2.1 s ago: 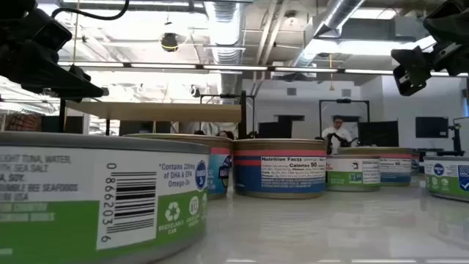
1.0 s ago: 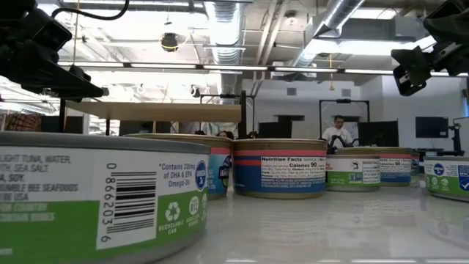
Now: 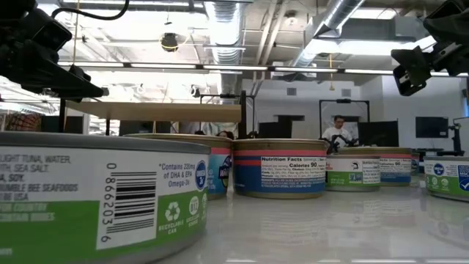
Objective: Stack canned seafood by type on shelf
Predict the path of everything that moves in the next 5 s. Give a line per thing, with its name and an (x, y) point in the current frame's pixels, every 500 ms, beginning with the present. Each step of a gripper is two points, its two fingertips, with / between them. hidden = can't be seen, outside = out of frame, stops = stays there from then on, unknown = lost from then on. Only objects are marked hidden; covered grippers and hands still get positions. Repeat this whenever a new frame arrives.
robot's left gripper: (96, 100)/(80, 95) (96, 100)/(80, 95) (96, 100)/(80, 95) (97, 100)/(81, 95) (97, 100)/(81, 95) (97, 100)/(81, 95) (96, 102)/(82, 94) (100, 98)/(88, 89) (109, 83)/(100, 71) (111, 64)/(100, 50) (95, 63)/(77, 48)
robot's right gripper: (423, 27)/(390, 54) (423, 27)/(390, 54) (423, 27)/(390, 54) (423, 27)/(390, 54) (423, 27)/(390, 54) (423, 27)/(390, 54) (423, 27)/(390, 54) (423, 27)/(390, 54) outside/(391, 18) (390, 8)/(370, 35) (337, 28)/(329, 51)

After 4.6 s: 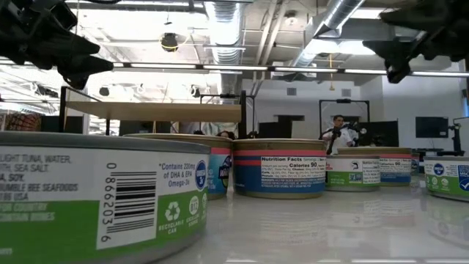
blue and pink seafood can: (374, 166) (374, 166) (374, 166) (374, 166) (374, 166) (374, 166) (371, 162) (366, 155) (344, 152) (333, 151) (330, 151)
robot's left gripper: (109, 63)/(98, 51) (90, 58)/(68, 42) (82, 51)/(56, 34) (132, 25)/(117, 10) (157, 40)/(142, 29) (170, 67)/(159, 62) (165, 84)/(158, 77) (167, 82)/(161, 77) (167, 83)/(160, 79) (166, 67)/(164, 61) (160, 59)/(159, 51)
robot's right gripper: (374, 22)/(359, 47) (325, 32)/(319, 54) (323, 77)/(321, 92) (372, 118)/(367, 127) (365, 121)/(360, 132) (356, 120)/(350, 133) (360, 152)/(354, 158) (352, 163)/(352, 163) (344, 157)/(345, 157) (344, 99)/(338, 105) (332, 120)/(324, 121)

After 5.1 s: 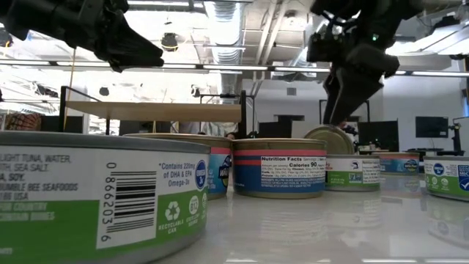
blue and pink seafood can: (329, 151) (331, 151) (271, 92) (218, 54) (208, 82) (208, 89) (208, 88) (209, 93) stops
robot's left gripper: (159, 59)/(158, 51) (155, 53)/(153, 47) (154, 33)/(148, 19) (151, 27)/(147, 13) (146, 27)/(142, 14) (146, 28)/(142, 15) (144, 31)/(139, 18) (144, 31)/(139, 17) (143, 31)/(137, 17) (137, 31)/(126, 19) (149, 46)/(141, 37)
robot's right gripper: (332, 128)/(324, 128) (329, 145)/(323, 140) (288, 94)/(281, 83) (218, 60)/(220, 46) (206, 94)/(207, 79) (208, 102)/(208, 84) (206, 99)/(207, 76) (209, 104)/(211, 86) (206, 84)/(210, 68) (263, 95)/(262, 101) (351, 127)/(357, 130)

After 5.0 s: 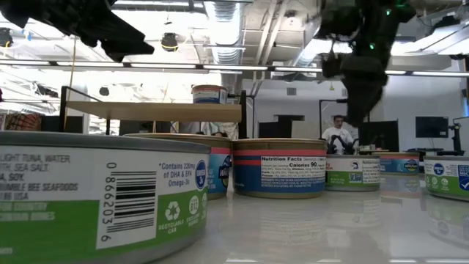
blue and pink seafood can: (396, 164) (396, 164) (396, 164) (401, 158) (406, 153) (406, 153) (406, 153) (388, 144) (359, 129) (328, 107) (288, 57)
robot's left gripper: (149, 46)/(141, 37) (153, 37)/(147, 28) (152, 38)/(146, 29) (152, 37)/(146, 28) (150, 30)/(144, 20) (148, 27)/(138, 16) (147, 24)/(137, 14) (148, 25)/(138, 15) (144, 23)/(131, 14) (157, 27)/(149, 37) (176, 6)/(174, 27)
robot's right gripper: (351, 127)/(357, 130) (392, 149)/(393, 139) (395, 160)/(395, 154) (395, 169)/(396, 169) (391, 123)/(391, 120) (409, 102)/(429, 101) (401, 128)/(429, 124) (391, 148)/(415, 143) (380, 149)/(392, 149) (321, 95)/(330, 107) (286, 11)/(288, 33)

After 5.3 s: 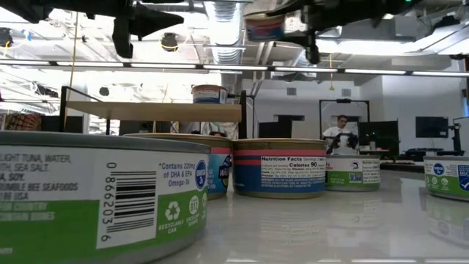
blue and pink seafood can: (265, 27) (249, 43) (233, 58) (218, 73) (216, 74) (211, 76) stops
robot's left gripper: (178, 0)/(178, 18) (180, 34)/(180, 41) (179, 48)/(179, 54) (179, 47)/(179, 53) (179, 46)/(179, 52) (179, 47)/(179, 52) (178, 44)/(177, 48) (149, 71)/(137, 64) (141, 110)/(132, 101) (142, 118)/(137, 110) (146, 120)/(145, 113)
robot's right gripper: (263, 19)/(266, 38) (227, 37)/(231, 54) (215, 57)/(221, 73) (216, 64)/(223, 80) (213, 60)/(221, 80) (213, 64)/(223, 83) (225, 53)/(234, 71) (229, 54)/(236, 68) (251, 83)/(258, 92) (261, 106)/(266, 109) (275, 134)/(278, 134)

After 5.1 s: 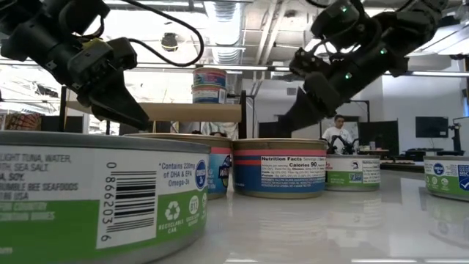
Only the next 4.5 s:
robot's left gripper: (145, 120)/(145, 113) (142, 148)/(143, 141) (151, 145)/(157, 133) (159, 156)/(167, 147) (149, 172)/(151, 171) (135, 159)/(135, 159) (151, 104)/(151, 99) (160, 112)/(168, 105) (167, 134)/(182, 136) (169, 125)/(174, 135)
robot's right gripper: (273, 131)/(277, 132) (259, 106)/(263, 111) (258, 101)/(261, 107) (256, 97)/(259, 103) (257, 96)/(259, 102) (257, 91)/(258, 97) (241, 100)/(245, 102) (240, 104)/(246, 106) (240, 102)/(246, 105) (247, 92)/(250, 96)

